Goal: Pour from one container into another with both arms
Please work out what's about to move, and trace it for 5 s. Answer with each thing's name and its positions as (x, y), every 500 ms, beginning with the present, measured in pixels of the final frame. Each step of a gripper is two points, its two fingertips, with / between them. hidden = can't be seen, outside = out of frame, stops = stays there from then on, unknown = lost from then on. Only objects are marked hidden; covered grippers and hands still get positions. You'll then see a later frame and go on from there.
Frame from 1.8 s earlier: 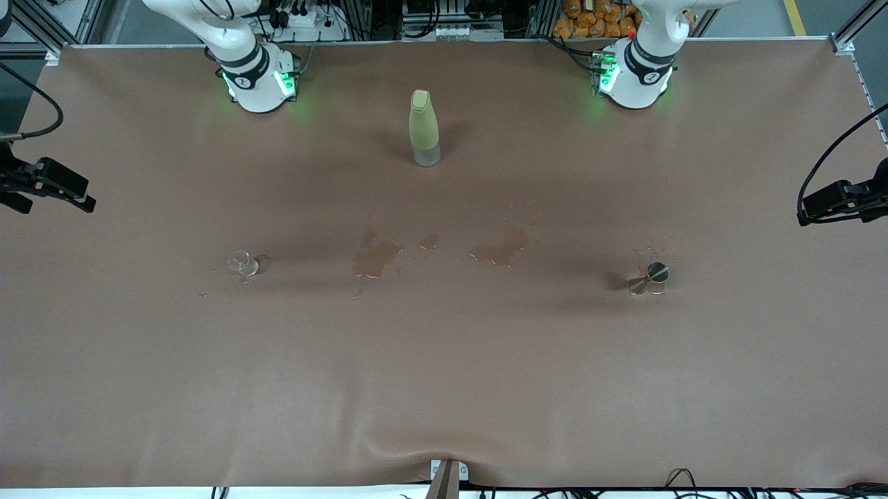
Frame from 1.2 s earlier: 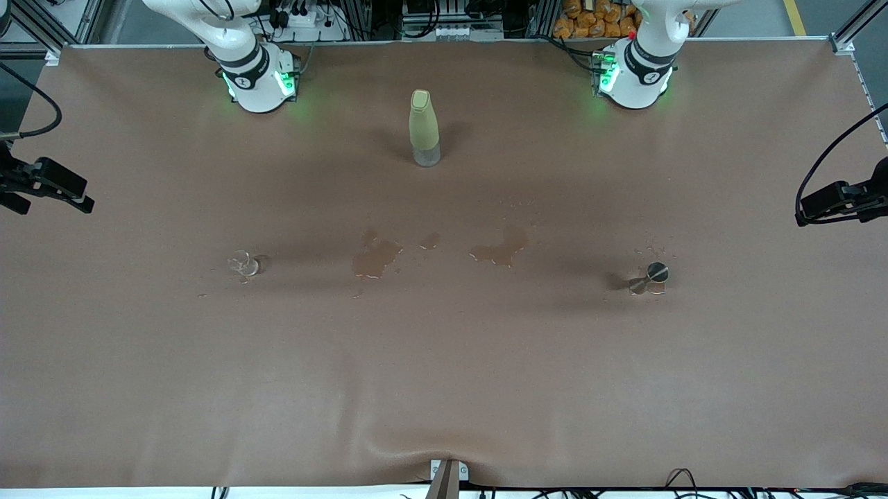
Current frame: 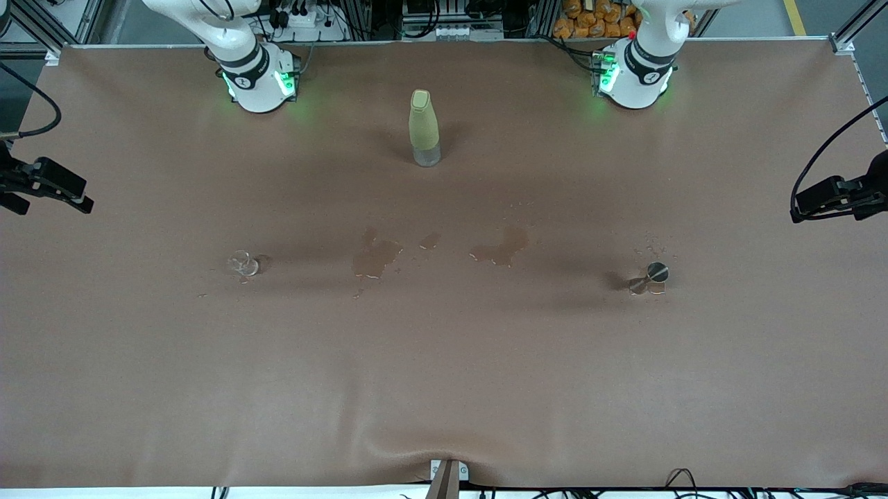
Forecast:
robot's left gripper: (796, 218)/(852, 215) (796, 218)/(853, 215) (793, 218)/(850, 215) (788, 219)/(844, 217) (789, 219)/(845, 216) (790, 217)/(847, 217) (772, 214)/(825, 226) (737, 211)/(775, 244) (728, 209)/(750, 253) (725, 211)/(731, 258) (719, 220)/(718, 263)
robot's right gripper: (30, 210)/(90, 210) (29, 210)/(90, 210) (29, 210)/(89, 210) (28, 210)/(89, 210) (28, 210)/(89, 210) (29, 209)/(89, 210) (34, 202)/(94, 202) (21, 189)/(81, 185) (22, 197)/(77, 182) (33, 216)/(81, 192) (42, 242)/(76, 200)

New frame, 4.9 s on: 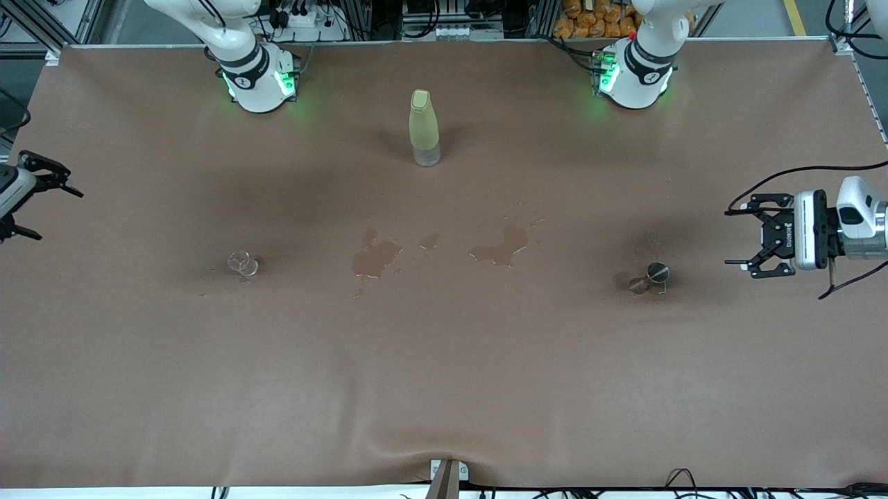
metal jigger: (649, 279) (649, 279) (649, 279) (649, 279) (649, 279) (649, 279) (649, 279) (650, 279) (651, 281) (649, 289) (611, 295)
robot's left gripper: (725, 217)/(725, 261) (711, 226)/(708, 266) (694, 241)/(695, 280) (675, 249)/(678, 287) (663, 257)/(667, 293) (651, 262)/(654, 295) (645, 267)/(648, 293) (640, 271)/(642, 293) (641, 279)/(642, 289) (642, 288)/(643, 296) (612, 295)/(612, 305)
robot's right gripper: (38, 235)/(77, 196) (57, 256)/(79, 211) (86, 269)/(103, 227) (127, 286)/(138, 247) (169, 297)/(178, 262) (202, 292)/(211, 260) (222, 283)/(229, 251) (226, 277)/(233, 245) (231, 275)/(239, 243) (236, 277)/(245, 245) (241, 279)/(250, 247)

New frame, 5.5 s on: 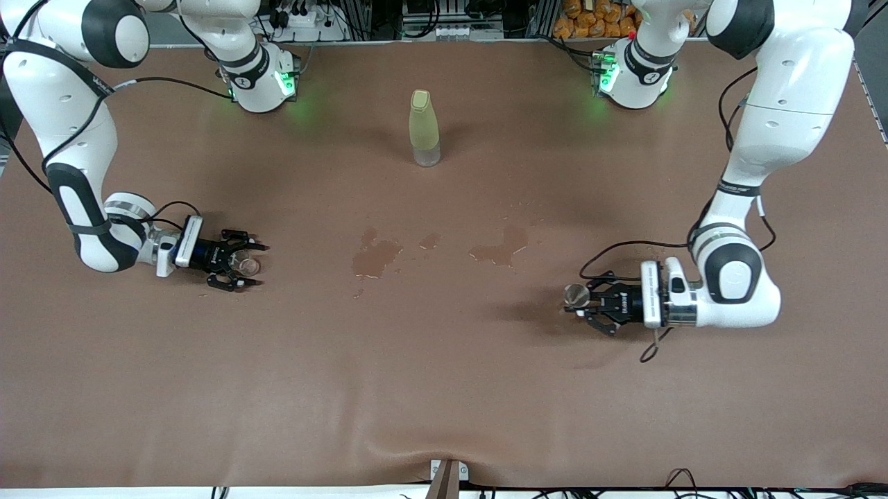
small clear glass cup: (247, 265) (248, 262) (246, 258) (249, 254) (243, 242) (237, 230) (278, 223) (320, 215) (362, 208) (378, 199) (390, 191)
metal jigger: (573, 301) (524, 294) (481, 288) (450, 275) (435, 268) (421, 261) (411, 255) (402, 250) (393, 244) stops
robot's left gripper: (565, 300)/(565, 309) (514, 295)/(514, 304) (474, 288)/(474, 297) (441, 275)/(441, 284) (421, 263)/(421, 272) (413, 261)/(413, 269) (402, 254)/(401, 263) (392, 247)/(391, 255) stops
robot's right gripper: (251, 283)/(260, 251) (257, 278)/(263, 256) (263, 271)/(264, 265) (272, 268)/(273, 263) (267, 261)/(268, 255) (269, 238)/(269, 231) (309, 227)/(309, 220) (367, 223)/(367, 216) (390, 216)/(390, 209) (405, 207)/(405, 200) (419, 199)/(419, 192)

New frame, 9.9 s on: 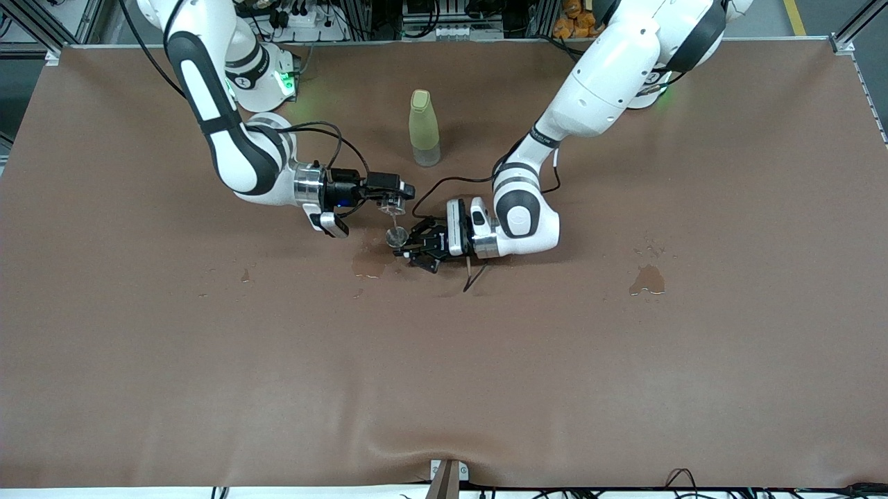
small clear glass cup: (391, 202) (382, 206) (374, 210) (354, 216) (283, 233) (244, 247) (245, 258) (245, 269) stops
metal jigger: (398, 243) (399, 244) (400, 245) (410, 246) (464, 252) (520, 254) (577, 252) (634, 250) (664, 250) stops
robot's left gripper: (393, 245)/(393, 253) (394, 245)/(394, 253) (394, 245)/(394, 253) (399, 249)/(400, 258) (442, 262)/(444, 270) (530, 256)/(532, 265) (630, 247)/(633, 256) (654, 248)/(657, 256) (653, 251)/(656, 259) (653, 251)/(657, 262) (655, 245)/(663, 269)
robot's right gripper: (422, 198)/(422, 196) (422, 199)/(422, 198) (421, 201)/(421, 200) (388, 212)/(388, 208) (307, 241)/(308, 235) (272, 257)/(273, 250) (264, 275)/(265, 269) (261, 284)/(263, 279) (267, 285)/(268, 280) (269, 283)/(270, 278) (269, 287)/(271, 271)

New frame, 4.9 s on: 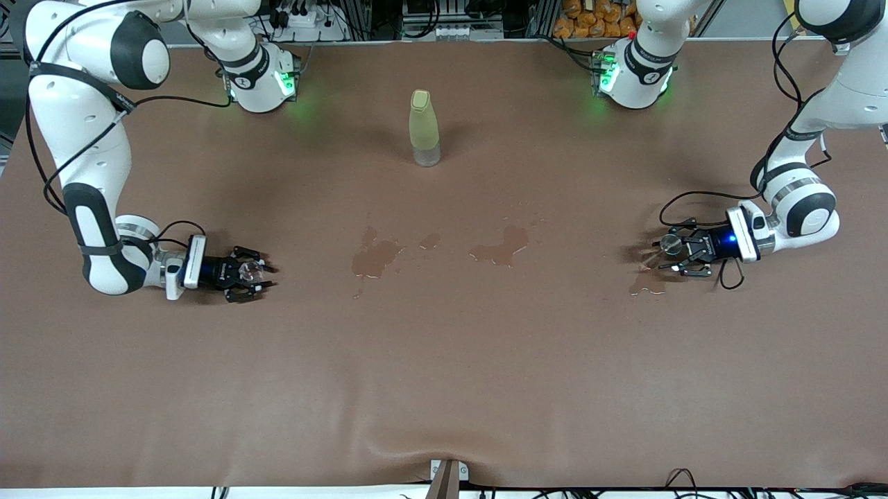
robot's left gripper: (655, 247)/(661, 268) (679, 236)/(686, 272) (740, 237)/(747, 274) (765, 244)/(779, 278) (757, 241)/(782, 268) (731, 248)/(773, 261) (725, 252)/(777, 257) (725, 211)/(789, 219) (735, 210)/(796, 217) (732, 204)/(790, 210) (730, 200)/(788, 207)
robot's right gripper: (269, 285)/(271, 273) (244, 300)/(249, 266) (191, 299)/(196, 262) (129, 279)/(139, 237) (97, 249)/(120, 211) (62, 217)/(103, 195) (61, 200)/(112, 189) (71, 190)/(127, 183) (50, 188)/(110, 184) (36, 189)/(98, 187) (33, 188)/(94, 187)

